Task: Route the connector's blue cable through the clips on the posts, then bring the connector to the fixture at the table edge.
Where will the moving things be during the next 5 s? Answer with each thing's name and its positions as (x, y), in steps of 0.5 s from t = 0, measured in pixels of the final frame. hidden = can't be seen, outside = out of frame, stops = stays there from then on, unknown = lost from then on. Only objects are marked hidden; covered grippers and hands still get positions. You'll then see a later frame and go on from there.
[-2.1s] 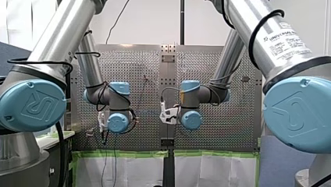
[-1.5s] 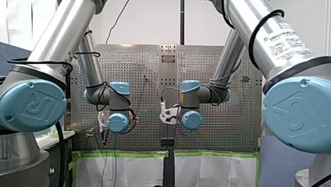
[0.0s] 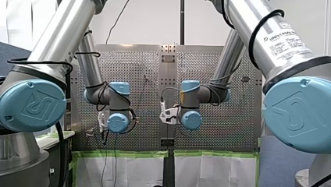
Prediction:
thin blue cable with connector: (128, 126) (128, 126) (128, 126) (128, 126) (128, 128) (127, 131) (127, 134) (126, 132) (127, 126) (128, 117) (128, 109)
robot's left gripper: (130, 114) (130, 114) (130, 114) (130, 114) (131, 119) (130, 123) (130, 125) (127, 123) (129, 112) (131, 98) (132, 83)
robot's right gripper: (177, 110) (177, 110) (177, 110) (177, 110) (177, 110) (176, 114) (178, 135) (180, 130) (175, 113) (173, 92) (183, 79)

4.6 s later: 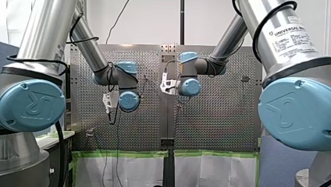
thin blue cable with connector: (128, 115) (127, 108) (125, 104) (124, 104) (127, 104) (129, 104) (130, 104) stops
robot's left gripper: (131, 95) (131, 80) (127, 79) (125, 82) (130, 82) (132, 80) stops
robot's right gripper: (175, 89) (185, 76) (183, 74) (184, 75) (183, 77) (183, 78) (184, 79) stops

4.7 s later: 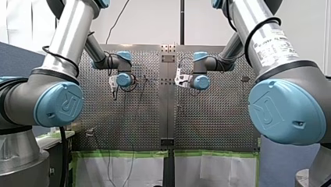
robot's left gripper: (132, 80) (133, 80) (133, 80) (132, 82) (133, 87) (134, 85) (137, 84) (139, 80) (140, 79) stops

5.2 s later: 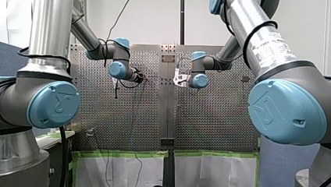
robot's left gripper: (141, 78) (142, 78) (148, 72) (155, 67) (165, 71) (158, 81) (151, 79) (154, 78) (152, 77) (154, 80) (153, 76)

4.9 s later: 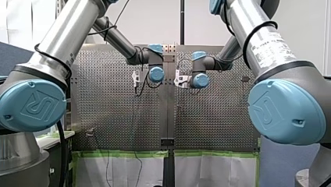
robot's left gripper: (153, 77) (155, 77) (154, 77) (156, 77) (155, 79) (157, 81) (158, 87) (162, 95) (165, 96) (164, 98) (164, 102)
robot's right gripper: (185, 84) (185, 84) (185, 84) (185, 84) (185, 85) (186, 87) (185, 88) (185, 92) (185, 88) (186, 92) (188, 96)

